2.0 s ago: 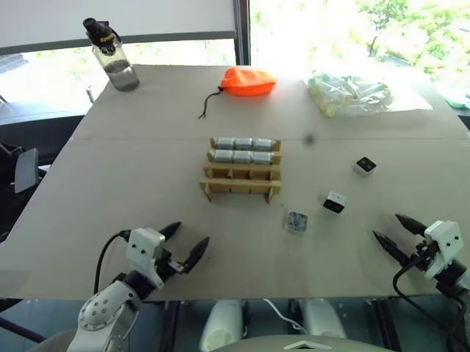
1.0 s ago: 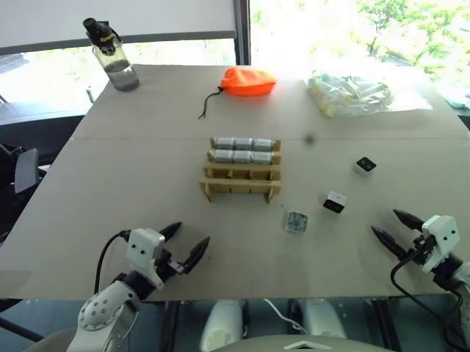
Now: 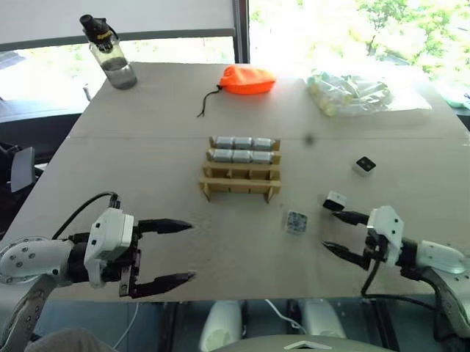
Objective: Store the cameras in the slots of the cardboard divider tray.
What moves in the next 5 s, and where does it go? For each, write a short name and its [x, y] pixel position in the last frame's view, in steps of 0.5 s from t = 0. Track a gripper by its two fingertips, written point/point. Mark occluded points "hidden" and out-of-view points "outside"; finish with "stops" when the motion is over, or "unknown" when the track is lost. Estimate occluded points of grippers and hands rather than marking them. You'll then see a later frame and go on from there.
small silver cube camera: [297, 222] [297, 222] [297, 222] [299, 218] [265, 194] [248, 199] [243, 201] [242, 191] [225, 177] [223, 169] [220, 161]
left gripper: [194, 227]/[196, 274] [198, 230]/[196, 283] [196, 232]/[195, 285] [200, 210]/[203, 257] [227, 179]/[239, 207] [235, 191]/[240, 215] [242, 193]/[245, 208] [238, 183]/[240, 197] [220, 169]/[223, 181] [217, 160]/[220, 173] [214, 151]/[217, 164]
right gripper: [332, 213]/[322, 243] [307, 210]/[298, 240] [297, 213]/[289, 242] [300, 209]/[297, 231] [265, 182]/[269, 206] [246, 188]/[253, 208] [241, 188]/[250, 210] [252, 184]/[255, 220] [275, 194]/[273, 236] [290, 199]/[282, 238] [305, 203]/[292, 240]

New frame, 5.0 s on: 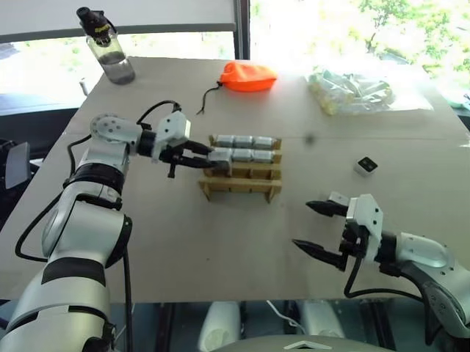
small silver cube camera: [220, 161] [214, 169] [216, 170] [217, 172] [218, 173] [218, 173] [218, 173] [218, 173] [214, 174] [211, 175] [210, 175]
small silver cube camera: [335, 202] [335, 202] [335, 202] [335, 202] [335, 202] [335, 202] [335, 202] [323, 194] [264, 166] [236, 166] [231, 171]
small silver cube camera: [366, 166] [363, 166] [363, 166] [363, 166] [363, 166] [363, 166] [363, 166] [363, 166] hidden hidden [357, 163]
left gripper: [214, 151]/[217, 164] [209, 161]/[211, 174] [211, 161]/[213, 175] [216, 158]/[214, 183] [212, 155]/[212, 190] [207, 174]/[214, 214] [203, 194]/[215, 239] [199, 189]/[212, 234] [167, 177]/[184, 213] [137, 190]/[160, 222] [129, 191]/[154, 224]
right gripper: [305, 203]/[292, 240] [318, 195]/[300, 230] [319, 194]/[301, 230] [318, 195]/[300, 230] [330, 193]/[314, 225] [339, 191]/[327, 219] [347, 189]/[339, 213] [328, 189]/[325, 200] [269, 157]/[267, 172] [242, 158]/[240, 172] [238, 163]/[237, 176]

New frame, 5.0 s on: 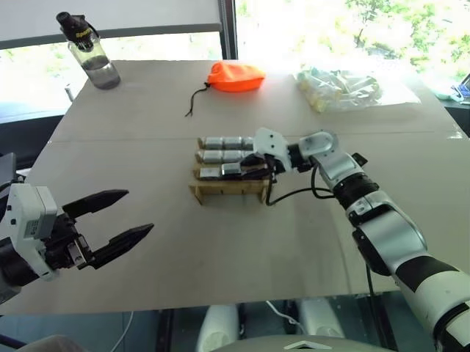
small silver cube camera: [357, 163] hidden hidden [359, 164] [356, 163] [330, 161] [276, 159] [257, 161] [253, 166] [254, 153] [259, 150]
left gripper: [129, 191]/[154, 224] [131, 186]/[154, 221] [153, 180]/[172, 218] [175, 173]/[189, 214] [182, 170]/[194, 212] [196, 153]/[208, 191] [232, 142]/[243, 169] [248, 145]/[257, 167] [248, 153]/[255, 166] [250, 139]/[255, 153] [258, 139]/[261, 154]
right gripper: [238, 163]/[237, 176] [242, 143]/[239, 177] [293, 143]/[286, 171] [345, 153]/[330, 171] [361, 159]/[348, 170] [331, 152]/[324, 169] [275, 146]/[277, 168] [253, 148]/[260, 170] [248, 150]/[257, 174] [269, 145]/[267, 182] [323, 178]/[309, 211]

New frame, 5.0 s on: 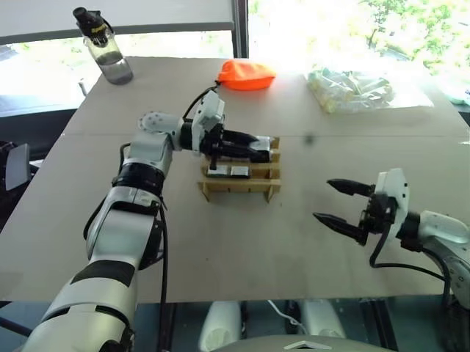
small silver cube camera: [217, 172] [218, 172] [219, 172] [219, 172] [219, 172] [212, 174] [206, 176] [218, 172] [215, 173] stops
small silver cube camera: [239, 173] [240, 173] [241, 173] [241, 173] [241, 173] [234, 174] [228, 175] [240, 173] [237, 173] stops
small silver cube camera: [259, 150] [260, 158] [262, 165] [263, 168] [262, 173] [256, 175] [250, 176] [261, 175] [258, 174] stops
left gripper: [258, 139]/[261, 155] [259, 146]/[262, 160] [262, 155]/[264, 169] [264, 156]/[265, 171] [266, 154]/[266, 179] [238, 158]/[238, 190] [206, 164]/[207, 201] [165, 191]/[190, 227] [165, 198]/[191, 234] stops
right gripper: [327, 181]/[312, 213] [350, 188]/[333, 217] [356, 199]/[339, 229] [359, 201]/[342, 231] [361, 199]/[343, 229] [347, 177]/[328, 209] [327, 154]/[308, 189] [274, 155]/[272, 194] [267, 153]/[265, 189] [261, 149]/[259, 185] [259, 149]/[257, 185]

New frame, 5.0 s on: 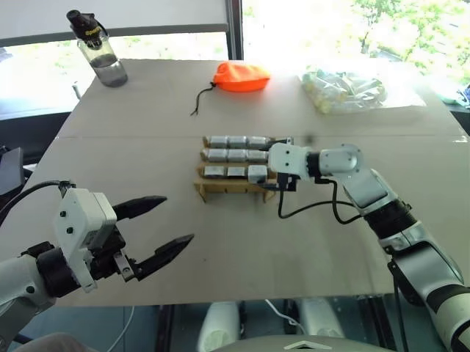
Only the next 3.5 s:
left gripper: [167, 198]/[195, 235] [167, 195]/[194, 233] [170, 194]/[195, 231] [169, 195]/[195, 232] [168, 196]/[194, 234] [169, 207]/[197, 237] [171, 225]/[203, 243] [174, 230]/[206, 244]
right gripper: [259, 149]/[257, 185] [258, 150]/[256, 181] [258, 158]/[256, 175] [258, 161]/[257, 176] [258, 162]/[256, 176] [287, 170]/[281, 193] [338, 189]/[325, 213] [365, 203]/[348, 227]

